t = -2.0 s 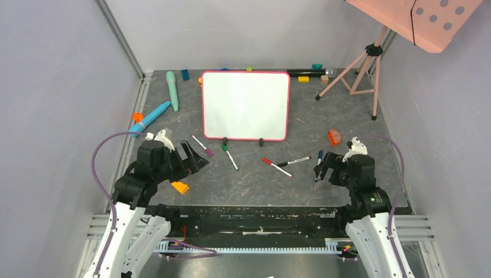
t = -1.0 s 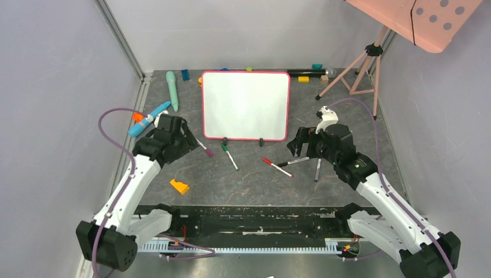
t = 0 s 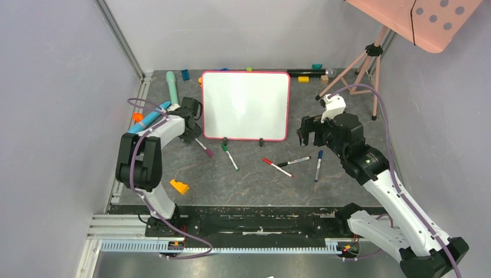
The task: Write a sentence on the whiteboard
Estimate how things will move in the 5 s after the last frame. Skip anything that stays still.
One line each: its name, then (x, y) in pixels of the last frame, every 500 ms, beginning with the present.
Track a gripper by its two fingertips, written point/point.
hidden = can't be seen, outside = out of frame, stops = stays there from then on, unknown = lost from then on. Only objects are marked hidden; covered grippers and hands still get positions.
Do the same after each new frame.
purple-capped marker: (203, 146) (202, 147) (199, 143) (248, 130) (265, 134) (271, 136) (275, 132) (302, 143) (311, 160) stops
blue marker with white barrel: (318, 166) (318, 166) (318, 166) (318, 166) (318, 166) (318, 166) (318, 166) (318, 166) (318, 166) (318, 166) (310, 159)
blue marker cap: (320, 155) (320, 155) (320, 155) (320, 155) (320, 155) (320, 155) (320, 155) (320, 155) (320, 155) (320, 155) (309, 148)
robot's left gripper: (189, 142)/(196, 136) (192, 140)/(192, 140) (190, 134)/(190, 134) (247, 114)/(247, 114) (268, 119)/(268, 119) (275, 121)/(275, 121) (265, 116)/(274, 126) (249, 123)/(263, 128) (235, 128)/(252, 132) (232, 130)/(249, 134) (222, 125)/(241, 129)
robot's right gripper: (298, 129)/(321, 124) (298, 126)/(322, 120) (291, 128)/(313, 121) (271, 129)/(287, 120) (266, 139)/(275, 130) (267, 135)/(268, 134) (272, 131)/(272, 131) (297, 136)/(298, 136) (303, 155)/(320, 157) (321, 169)/(330, 170) (319, 165)/(326, 166)

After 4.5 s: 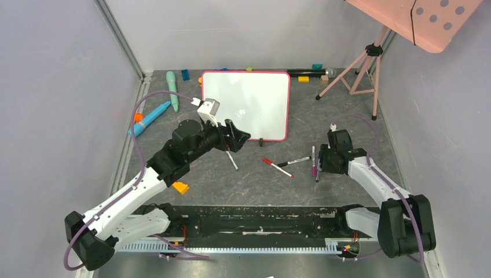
blue marker with white barrel: (318, 166) (309, 159) (300, 152) (288, 148) (275, 151) (272, 153) (269, 155) (265, 154) (260, 150) (257, 153) (257, 154)
blue marker cap: (320, 155) (308, 147) (296, 139) (282, 135) (265, 138) (261, 143) (257, 147) (252, 150) (247, 154) (244, 158) (243, 157)
robot's left gripper: (232, 129)/(249, 134) (222, 125)/(241, 129) (234, 131)/(251, 136) (254, 128)/(262, 146) (255, 130)/(256, 147) (258, 136)/(257, 148) (258, 143)/(258, 145) (253, 150)/(253, 150) (246, 157)/(246, 157) (243, 161)/(243, 161) (241, 160)/(241, 160)
robot's right gripper: (320, 169)/(330, 170) (319, 165)/(325, 166) (317, 150)/(318, 150) (285, 145)/(285, 145) (274, 152)/(274, 152) (267, 152)/(267, 152) (265, 154)/(265, 154) (259, 146)/(267, 152) (258, 131)/(265, 134) (250, 144)/(258, 145) (252, 155)/(257, 155)

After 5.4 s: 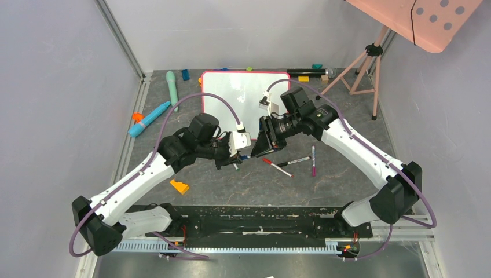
blue marker with white barrel: (257, 154) (257, 154) (257, 153) (258, 152) (271, 144) (290, 133) (297, 128) (299, 129) (309, 127) (321, 123) hidden
blue marker cap: (243, 157) (243, 157) (244, 157) (244, 157) hidden hidden hidden (197, 160) stops
robot's left gripper: (242, 160)/(242, 160) (242, 160)/(242, 160) (242, 160)/(242, 160) (242, 160)/(242, 160) (235, 165)/(235, 165) (214, 147)/(214, 147) (199, 159)/(199, 159) (197, 163)/(199, 162) (185, 155)/(203, 146) (182, 127)/(196, 114) (193, 109)/(201, 98)
robot's right gripper: (252, 155)/(255, 155) (251, 155)/(255, 155) (251, 154)/(254, 155) (254, 154)/(254, 154) (277, 144)/(278, 144) (286, 133)/(287, 133) (290, 126)/(290, 126) (292, 128)/(293, 128) (304, 127)/(305, 127) (313, 121)/(314, 121) (302, 106)/(303, 106)

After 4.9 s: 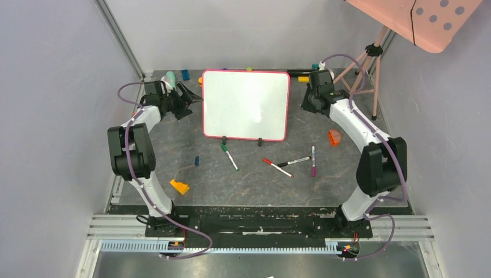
blue marker with white barrel: hidden (302, 103) (303, 103) (304, 107) (305, 110) (305, 113) (309, 121) (310, 127) (312, 125) (327, 121) (332, 118)
red-framed whiteboard: (245, 105) (245, 104) (246, 105) (247, 106) (248, 109) (248, 109) (252, 115) (253, 124) stops
robot's left gripper: (192, 111)/(202, 100) (201, 97)/(204, 89) (209, 99)/(210, 96) (212, 108)/(212, 107) (214, 114)/(214, 113) (213, 114)/(215, 113) (216, 118)/(218, 117) (220, 129)/(223, 128) (219, 133)/(227, 131) (200, 130)/(212, 126) (203, 131)/(213, 127)
robot's right gripper: (304, 107)/(305, 107) (293, 106)/(293, 106) (290, 104)/(291, 104) (293, 113)/(294, 113) (295, 114)/(295, 114) (289, 116)/(289, 116) (291, 125)/(292, 125) (295, 132)/(296, 132) (301, 128)/(302, 128) (323, 116)/(324, 116) (328, 117)/(329, 117)

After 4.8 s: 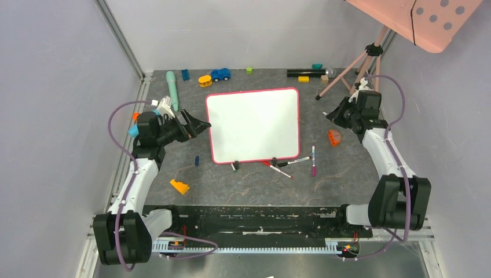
blue marker with white barrel: (335, 119) (324, 114) (315, 108) (310, 102) (307, 98) (304, 96) (303, 95) (302, 95) (302, 95) (302, 96) (305, 100)
robot's left gripper: (198, 129)/(210, 125) (201, 125)/(211, 120) (198, 113)/(209, 110) (189, 112)/(200, 108) (195, 119)/(204, 116) (203, 135)/(210, 135) (212, 137)/(217, 138) (218, 134)/(219, 135) (223, 135)/(223, 135) (227, 137)/(227, 137) (227, 137)/(227, 137)
robot's right gripper: (328, 117)/(329, 117) (317, 117)/(318, 117) (312, 102)/(313, 102) (303, 97)/(304, 97) (301, 95)/(302, 95) stops

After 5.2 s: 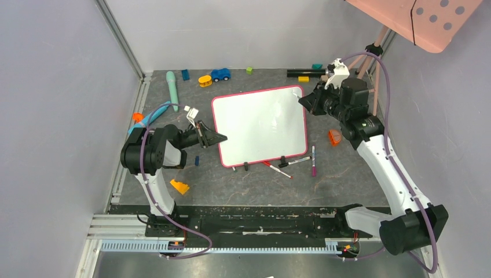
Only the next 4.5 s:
blue marker with white barrel: (306, 103) (306, 107) (307, 106) (306, 105) (305, 104) (303, 105) (305, 106) (305, 108) (310, 110) (310, 112)
robot's right gripper: (301, 99)/(302, 99) (301, 104)/(302, 103) (302, 102)/(303, 102) (302, 102)/(303, 102) (300, 100)/(301, 100) (299, 101)/(300, 101) (301, 102)/(302, 102) (301, 105)/(302, 104) (305, 106)/(306, 106) (306, 109)/(307, 108)

